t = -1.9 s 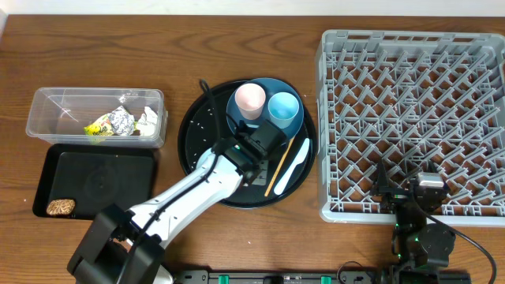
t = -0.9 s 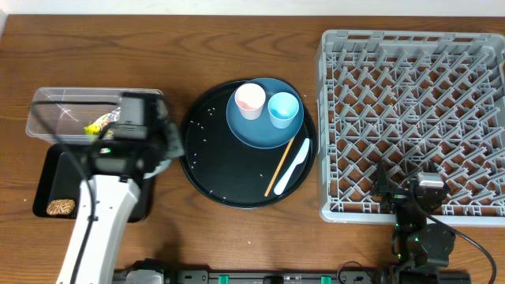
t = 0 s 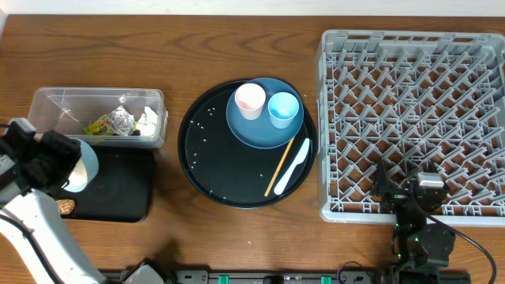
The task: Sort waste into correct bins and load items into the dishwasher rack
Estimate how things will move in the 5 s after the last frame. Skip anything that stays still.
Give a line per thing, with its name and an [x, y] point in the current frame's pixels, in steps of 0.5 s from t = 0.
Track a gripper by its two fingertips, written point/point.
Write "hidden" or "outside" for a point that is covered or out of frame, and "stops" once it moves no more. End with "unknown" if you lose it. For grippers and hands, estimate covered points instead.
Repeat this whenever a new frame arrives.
light blue bowl: [76, 165] [78, 165] [80, 164] [81, 163] [80, 160] [82, 157] [86, 156] [86, 157] [86, 155] [90, 158] [97, 151]
white rice: [75, 174] [79, 179] [82, 184] [87, 189] [92, 191] [96, 193] stops
left gripper: [76, 143]/[78, 149] [75, 146]/[78, 152] [75, 149]/[78, 154] [75, 151]/[77, 155] [74, 150]/[77, 154] [77, 149]/[79, 153] [81, 147]/[83, 151] [80, 147]/[82, 151] [80, 146]/[82, 150] [82, 147]/[84, 151] [88, 142]/[91, 146]

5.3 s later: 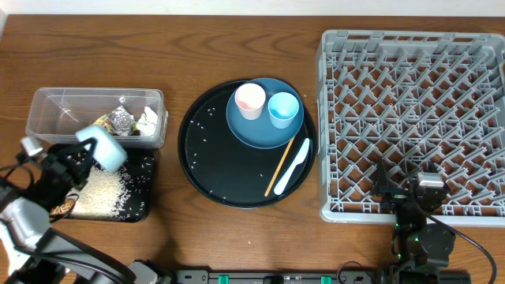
light blue bowl: [102, 148] [154, 135] [182, 141] [210, 146] [213, 145] [217, 122] [220, 122] [206, 129] [192, 136] [239, 152] [282, 177]
left gripper: [92, 139]/[95, 144] [159, 125]/[160, 130] [189, 133]/[191, 139] [219, 142]/[222, 147] [227, 141]/[230, 146] [233, 121]/[236, 125] [234, 120]/[237, 125] [221, 130]/[224, 135] [208, 140]/[211, 145] [241, 161]/[245, 165] [275, 194]/[279, 198]
right gripper: [381, 160]/[432, 160] [381, 160]/[432, 160] [381, 160]/[432, 160] [381, 160]/[432, 160] [381, 160]/[432, 160] [381, 161]/[431, 160] [378, 161]/[417, 154] [376, 160]/[390, 139] [374, 159]/[362, 124] [387, 140]/[368, 114] [372, 139]/[367, 130]

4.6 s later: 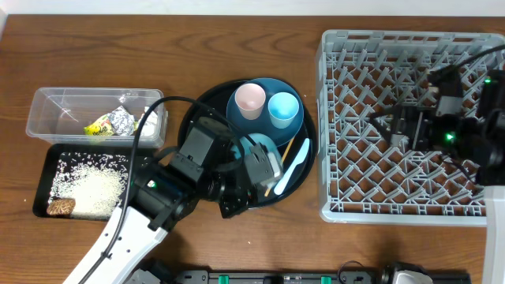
light blue bowl: [256, 158] [288, 182] [290, 181] [297, 182] [294, 174] [292, 167] [291, 166] [291, 164] [302, 160] [408, 131] [457, 116]
left gripper: [252, 170]/[256, 173] [281, 200]/[285, 204] [282, 200]/[286, 204] [289, 197]/[293, 200] [287, 190]/[291, 193] [286, 185]/[290, 188] [285, 183]/[291, 190] [282, 174]/[294, 194] [249, 158]/[256, 183] [190, 142]/[192, 172] [197, 140]/[201, 167]
right gripper: [389, 143]/[369, 118] [368, 138]/[367, 133] [335, 145]/[332, 141] [317, 148]/[312, 143] [309, 157]/[302, 150] [302, 163]/[294, 155] [303, 159]/[297, 154] [302, 159]/[297, 154] [320, 151]/[316, 146] [425, 127]/[420, 122] [469, 113]/[465, 108]

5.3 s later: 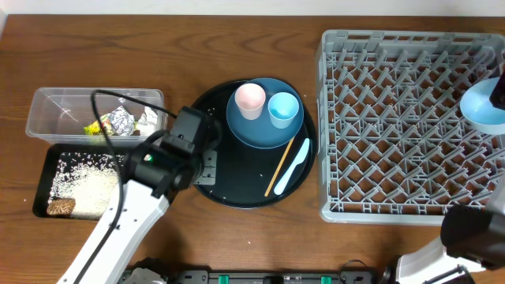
light blue bowl: [487, 106] [497, 117] hidden [484, 99] [473, 98] hidden [446, 102] stops
left gripper: [200, 138]/[207, 163] [204, 137]/[211, 161] [204, 137]/[211, 161] [204, 137]/[211, 161] [204, 137]/[211, 161] [208, 133]/[216, 157] [220, 122]/[228, 146] [241, 101]/[244, 125] [247, 98]/[243, 117] [246, 100]/[241, 110] [247, 99]/[243, 106]
right gripper: [496, 105]/[492, 99] [503, 103]/[499, 99] [497, 96]/[492, 93] [477, 94]/[471, 92] [455, 93]/[448, 92] [429, 91]/[420, 90] [400, 87]/[394, 81] [376, 99]/[372, 92] [366, 107]/[363, 101] [364, 108]/[361, 102] [356, 107]/[354, 101]

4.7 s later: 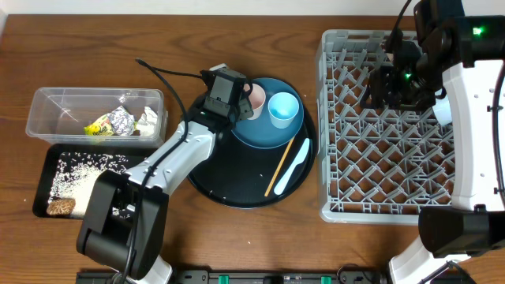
pink cup: [250, 101] [257, 98] [263, 94] [272, 94] [288, 104] [289, 102] [289, 99] stops
left gripper: [245, 101]/[241, 107] [248, 97]/[244, 104] [250, 94]/[247, 102] [255, 92]/[252, 101] [267, 96]/[267, 106] [267, 93]/[267, 104] [267, 91]/[267, 102] [267, 88]/[267, 100] stops
right gripper: [364, 108]/[361, 102] [351, 107]/[349, 100] [338, 106]/[337, 98] [327, 106]/[326, 96] [318, 111]/[316, 90] [312, 114]/[313, 86] [307, 117]/[311, 83] [302, 119]/[308, 79] [300, 117]/[307, 78] [299, 114]/[305, 76] [298, 112]/[305, 76]

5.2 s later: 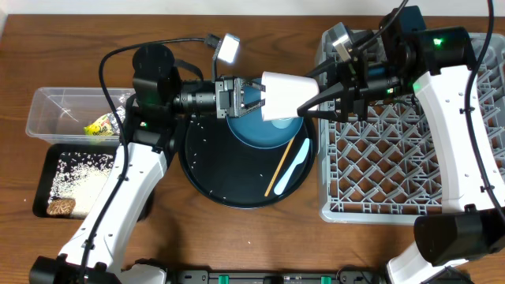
pink cup: [290, 95] [328, 76] [424, 103] [463, 140] [476, 153] [470, 150] [464, 152] [461, 152] stops
left gripper: [265, 88]/[265, 102] [243, 72]/[241, 78] [230, 86]/[229, 92] [231, 119]/[229, 124] [233, 147]/[232, 151] [235, 159]/[234, 163] [236, 160]/[234, 165] [237, 159]/[235, 164] [239, 152]/[238, 157] [244, 137]/[242, 145] [264, 113]/[261, 130]
right gripper: [298, 111]/[305, 76] [335, 88]/[350, 61] [419, 99]/[436, 85] [453, 128]/[469, 121] [466, 140]/[484, 136] [460, 139]/[479, 136] [455, 141]/[473, 136] [453, 142]/[471, 138] [453, 139]/[473, 141] [456, 125]/[472, 121] [432, 116]/[445, 110]

